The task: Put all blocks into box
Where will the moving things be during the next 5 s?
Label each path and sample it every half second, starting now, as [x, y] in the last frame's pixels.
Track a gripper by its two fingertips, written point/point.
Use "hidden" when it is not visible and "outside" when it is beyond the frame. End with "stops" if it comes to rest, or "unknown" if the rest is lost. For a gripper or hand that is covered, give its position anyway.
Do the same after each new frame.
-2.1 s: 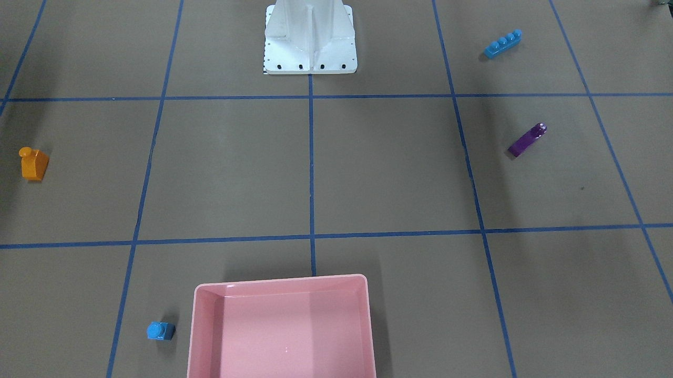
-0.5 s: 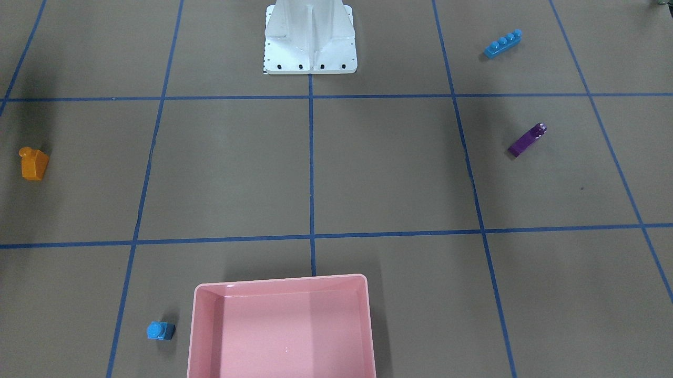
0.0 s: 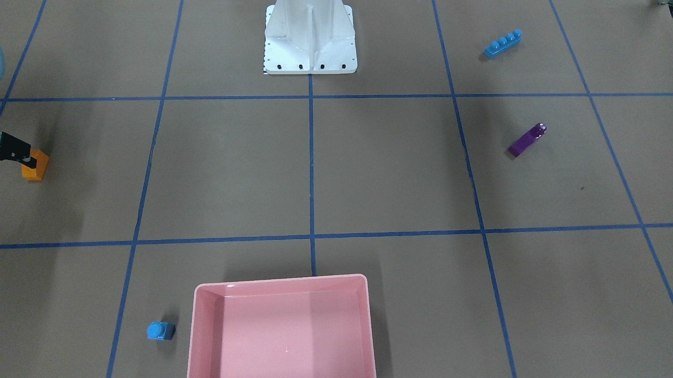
orange block: [34, 165] [34, 165] [34, 165] [34, 165] hidden hidden hidden [3, 163] [21, 195] [72, 229] [122, 263]
robot's left gripper: outside outside outside outside outside/[667, 138] [642, 141]/[604, 121] [591, 140]/[559, 119] [566, 140]/[537, 118] [553, 145]/[527, 123] [549, 146]/[524, 124] [546, 145]/[521, 124]
robot's right gripper: [40, 163]/[1, 170] [44, 160]/[6, 164] [50, 158]/[15, 162] [39, 158]/[26, 159] [3, 146]/outside outside outside outside [39, 187]/[17, 198] [118, 241]/[95, 253] [168, 268]/[146, 279]

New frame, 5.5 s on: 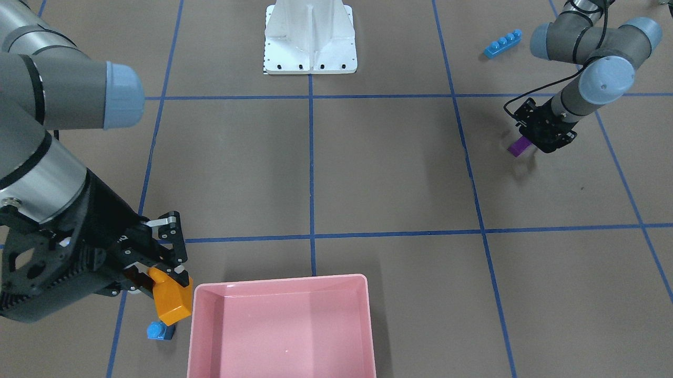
orange block: [170, 295] [200, 306] [230, 317] [247, 315] [252, 315] [257, 316] stops
purple sloped block: [527, 140] [525, 137] [524, 134] [522, 115] [502, 128] [483, 141] [457, 171] [411, 243] [364, 289] [345, 305] [338, 317]
robot's left gripper: [538, 143]/[518, 127] [530, 140]/[520, 132] [524, 130]/[515, 121] [526, 116]/[516, 107] [533, 123]/[522, 114] [505, 128]/[490, 120] [460, 164]/[442, 156] [409, 244]/[390, 238] [370, 282]/[349, 278] [346, 298]/[325, 295] [341, 319]/[319, 317]
robot's right gripper: [200, 293]/[178, 304] [230, 306]/[210, 315] [250, 304]/[232, 312] [255, 302]/[238, 310] [254, 314]/[214, 331] [235, 307]/[182, 327] [177, 287]/[125, 300] [145, 303]/[93, 313] [156, 330]/[105, 342] [169, 326]/[122, 338] [174, 323]/[132, 334]

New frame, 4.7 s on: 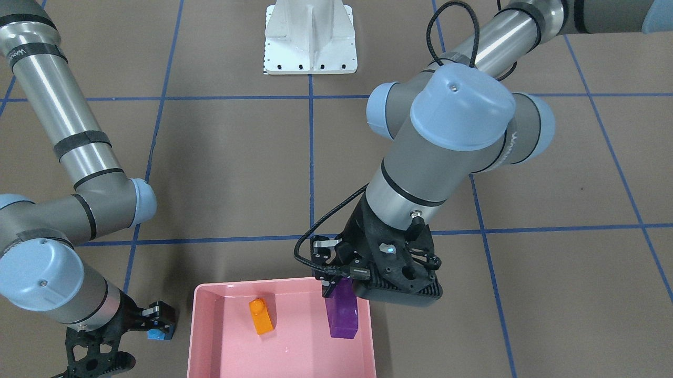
purple sloped block: [341, 308] [336, 321] [332, 333] [325, 331] [319, 329] [315, 323] [310, 318] stops
small blue block: [160, 331] [155, 333] [147, 337] [109, 358] [85, 374] [136, 365] [187, 357] [213, 351] [230, 346] [242, 342] [242, 342]
robot's left gripper: [342, 308]/[320, 305] [341, 320]/[319, 317] [340, 321]/[319, 318] [336, 325]/[316, 324] [326, 317]/[306, 317] [348, 311]/[297, 312] [392, 260]/[340, 258] [473, 188]/[426, 182] [518, 135]/[475, 127] [528, 99]/[490, 87] [521, 80]/[489, 65]
robot's right gripper: [173, 323]/[128, 336] [170, 325]/[137, 334] [159, 332]/[142, 337] [126, 356]/[107, 361] [106, 363]/[84, 367] [148, 358]/[126, 363] [206, 350]/[184, 355] [234, 346]/[214, 352] [244, 341]/[225, 346] [247, 319]/[195, 331] [156, 238]/[99, 243]

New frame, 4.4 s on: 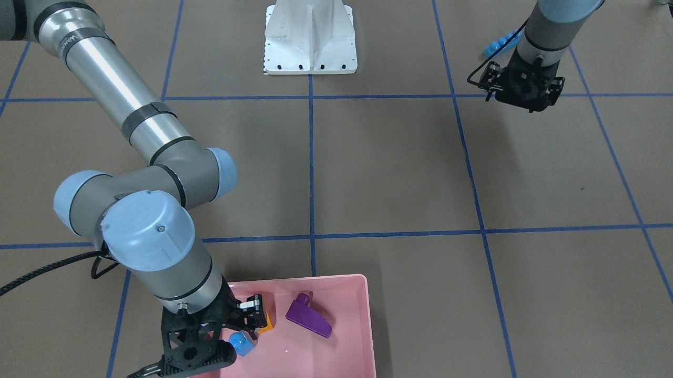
robot's left gripper: [529, 106]/[490, 94] [522, 84]/[489, 70] [518, 66]/[489, 51] [512, 47]/[485, 31] [506, 39]/[480, 24] [510, 43]/[485, 28] [514, 47]/[489, 33] [512, 48]/[488, 34] [509, 50]/[487, 37] [501, 46]/[492, 41] [495, 36]/[486, 31]
robot's right gripper: [252, 330]/[210, 340] [185, 263]/[129, 269] [76, 173]/[14, 177] [32, 137]/outside [0, 115]/outside outside outside outside outside outside outside

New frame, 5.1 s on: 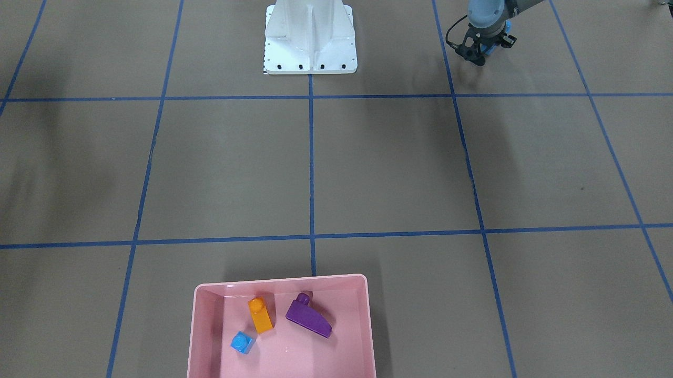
long blue block: [493, 41] [482, 37] [471, 33] [462, 36] [454, 43] [446, 51] [437, 59] [425, 66] [412, 81] [394, 108] [376, 143]
robot's left gripper: [495, 33]/[485, 28] [486, 23]/[476, 18] [478, 33]/[466, 29] [463, 34]/[449, 30] [462, 40]/[448, 37] [455, 52]/[440, 49] [449, 58]/[434, 55] [437, 63]/[422, 60] [423, 79]/[407, 76] [401, 95]/[384, 93] [386, 142]/[369, 140]

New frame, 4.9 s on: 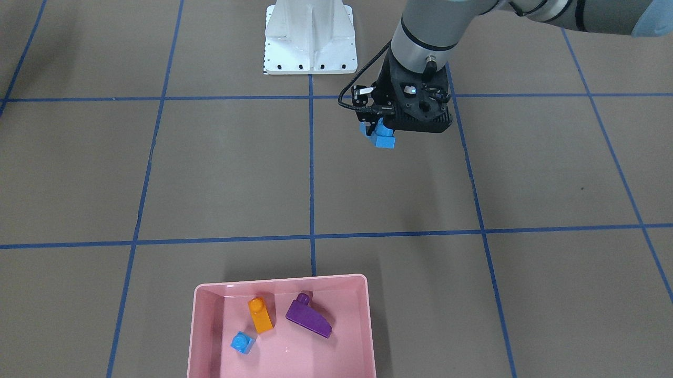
small blue block: [242, 342] [242, 342] [242, 342] [242, 342] [242, 342] [242, 342] [242, 342] [242, 342] [242, 342] [242, 342] [236, 356]
long blue block: [379, 132] [359, 210] [339, 287] [319, 324] [299, 324] [289, 327] [285, 332] [281, 336] stops
green block: hidden hidden hidden hidden hidden hidden hidden [160, 330] [184, 329] [223, 327] [239, 346]
robot's left gripper: [388, 132]/[371, 131] [386, 201]/[368, 200] [346, 299]/[326, 302] [337, 329]/[318, 333] [339, 316]/[306, 322] [369, 303]/[318, 314] [449, 272]/[398, 280] [510, 218]/[460, 222] [557, 186]/[508, 186] [607, 161]/[555, 159] [645, 153]/[592, 151]
robot's right gripper: outside outside outside outside outside outside [36, 252]/[12, 258] [149, 302]/[126, 308] [212, 323]/[191, 330] [241, 319]/[220, 324] [213, 321]/[157, 334]

